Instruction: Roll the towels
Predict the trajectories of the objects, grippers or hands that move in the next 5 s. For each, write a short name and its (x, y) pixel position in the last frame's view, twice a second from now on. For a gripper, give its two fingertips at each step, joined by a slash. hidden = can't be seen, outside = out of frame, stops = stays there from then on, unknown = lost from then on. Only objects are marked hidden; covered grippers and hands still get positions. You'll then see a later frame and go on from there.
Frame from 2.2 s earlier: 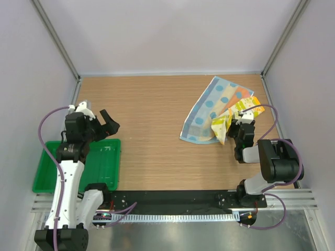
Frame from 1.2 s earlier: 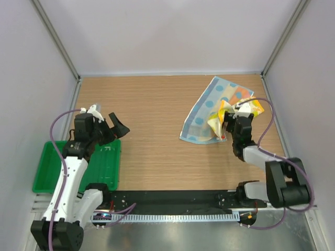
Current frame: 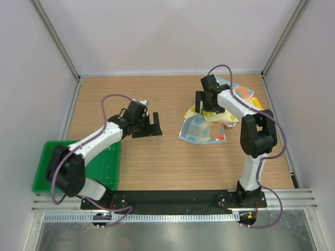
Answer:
blue polka-dot towel: (214, 111) (214, 111) (214, 112) (210, 113) (200, 115) (200, 115) (193, 119) (189, 121) stops
yellow patterned towel: (223, 110) (224, 110) (234, 111) (262, 116) (265, 127) (267, 128) (270, 126) (272, 126) stops
robot's left gripper: (146, 135)/(161, 133) (173, 131)/(186, 131) (184, 134)/(186, 134) (169, 126)/(169, 126) (155, 118)/(172, 119) (182, 138)/(197, 138) (177, 140)/(191, 140) (144, 137)/(161, 138) (126, 127)/(145, 123) (146, 132)/(162, 128) (150, 127)/(164, 123)
robot's right gripper: (200, 113)/(216, 113) (203, 113)/(208, 113) (215, 108)/(215, 108) (271, 110)/(284, 120) (237, 107)/(252, 115) (231, 114)/(242, 121) (243, 109)/(252, 118) (236, 101)/(245, 110) (214, 99)/(229, 103) (207, 102)/(220, 107) (201, 117)/(213, 121)

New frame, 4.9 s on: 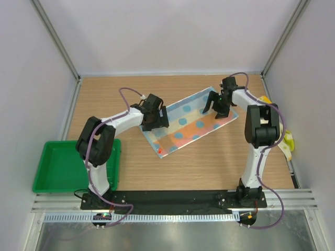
blue polka-dot towel: (189, 121) (184, 123) (181, 124) (181, 124) (181, 124) (182, 124) (182, 124) (182, 124) (182, 124) (181, 126) (181, 129)
robot's left gripper: (152, 129)/(167, 126) (145, 113)/(158, 108) (135, 110)/(149, 106) (135, 139)/(145, 135) (130, 142)/(140, 139) (132, 141)/(137, 139) (136, 138)/(136, 138) (138, 139)/(138, 139) (138, 139)/(138, 139) (134, 140)/(134, 140) (136, 144)/(136, 144)
robot's right gripper: (203, 113)/(215, 118) (188, 131)/(201, 136) (201, 115)/(216, 119) (209, 126)/(225, 130) (218, 126)/(235, 132) (219, 128)/(235, 135) (217, 139)/(231, 146) (220, 144)/(228, 149) (224, 146)/(225, 147) (231, 140)/(231, 140) (233, 141)/(233, 141)

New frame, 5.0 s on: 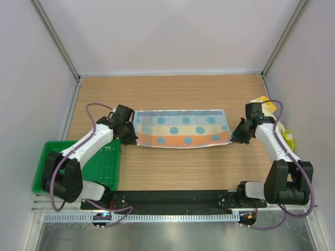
blue polka-dot towel: (181, 129) (181, 126) (181, 123) (180, 122) (179, 121) (177, 119) stops
robot's left gripper: (136, 143)/(136, 143) (135, 131)/(135, 131) (136, 120)/(136, 120) (136, 116)/(136, 116) (134, 114)/(134, 114) (119, 111)/(129, 108) (128, 112)/(138, 110) (134, 121)/(143, 119) (134, 121)/(143, 118) (134, 120)/(142, 117) (132, 117)/(140, 114)
robot's right gripper: (233, 141)/(233, 141) (231, 131)/(231, 131) (227, 121)/(227, 121) (225, 118)/(225, 118) (223, 115)/(223, 115) (218, 101)/(230, 111) (202, 105)/(207, 108) (201, 112)/(204, 114) (214, 111)/(216, 112) (216, 106)/(221, 109) (204, 121)/(204, 121)

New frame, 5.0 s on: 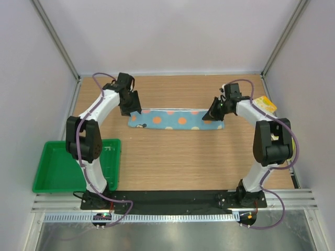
robot's left gripper: (132, 116)/(140, 113) (132, 127)/(140, 125) (131, 126)/(138, 124) (129, 126)/(136, 123) (130, 112)/(137, 109) (125, 102)/(139, 97) (125, 101)/(140, 94) (123, 102)/(138, 96) stops
robot's right gripper: (204, 118)/(204, 118) (214, 128)/(214, 128) (218, 130)/(218, 130) (222, 129)/(225, 132) (231, 113)/(241, 121) (229, 125)/(241, 136) (227, 126)/(239, 138) (223, 129)/(232, 140) (222, 123)/(230, 134) (222, 119)/(229, 129) (223, 123)/(228, 131)

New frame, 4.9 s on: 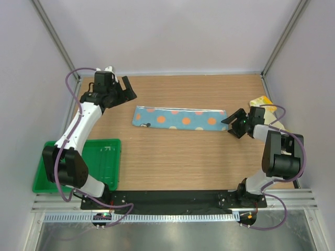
blue polka-dot towel: (181, 119) (181, 119) (181, 119) (181, 119) (185, 119) (187, 120) (184, 120) (179, 120) (176, 120) (174, 120) (173, 121)
robot's left gripper: (121, 102)/(136, 96) (121, 102)/(136, 96) (121, 102)/(136, 96) (121, 102)/(136, 96) (121, 102)/(136, 96) (122, 102)/(136, 96) (122, 102)/(136, 97) (121, 102)/(136, 96) (120, 102)/(135, 96) (120, 102)/(134, 96) (128, 102)/(144, 98)
robot's right gripper: (223, 122)/(229, 131) (226, 130)/(227, 132) (226, 126)/(230, 132) (228, 129)/(228, 130) (234, 127)/(234, 127) (242, 114)/(242, 114) (212, 103)/(212, 103) (185, 102)/(185, 102) (170, 112)/(170, 112) (151, 121)/(166, 121) (166, 102)/(182, 104)

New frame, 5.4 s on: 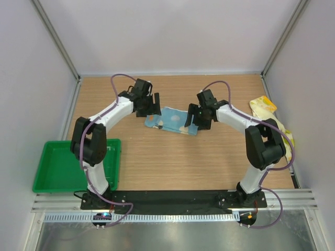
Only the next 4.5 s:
robot's left gripper: (147, 116)/(160, 114) (151, 121)/(162, 118) (157, 119)/(161, 119) (159, 118)/(162, 118) (162, 124)/(164, 123) (162, 121)/(162, 121) (159, 124)/(160, 124) (152, 121)/(163, 120) (158, 120)/(167, 118) (161, 119)/(169, 118)
robot's right gripper: (186, 126)/(198, 129) (189, 132)/(197, 133) (193, 133)/(194, 133) (193, 133)/(194, 133) (193, 133)/(194, 134) (194, 133)/(195, 133) (194, 136)/(198, 136) (194, 129)/(199, 130) (189, 128)/(189, 128) (190, 135)/(191, 135)

